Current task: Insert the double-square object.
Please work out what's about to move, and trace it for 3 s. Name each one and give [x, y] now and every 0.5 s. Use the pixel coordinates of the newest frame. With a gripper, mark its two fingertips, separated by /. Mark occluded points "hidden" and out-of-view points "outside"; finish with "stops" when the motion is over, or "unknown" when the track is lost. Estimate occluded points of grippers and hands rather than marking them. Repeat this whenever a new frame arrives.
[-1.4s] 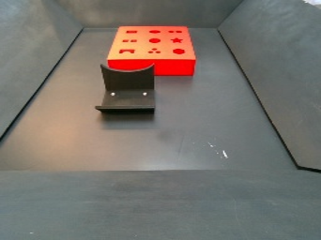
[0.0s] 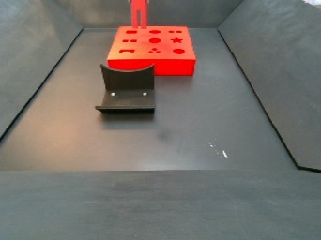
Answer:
red double-square peg: [139, 8] [134, 11] [126, 17] [127, 20] [129, 21] [129, 24] [128, 28]
robot gripper: [129, 2]/[148, 2] [124, 6]/[143, 6] [116, 13]/[135, 13] [117, 15]/[135, 15] [118, 16]/[137, 16] [119, 19]/[137, 19] [118, 23]/[136, 23]

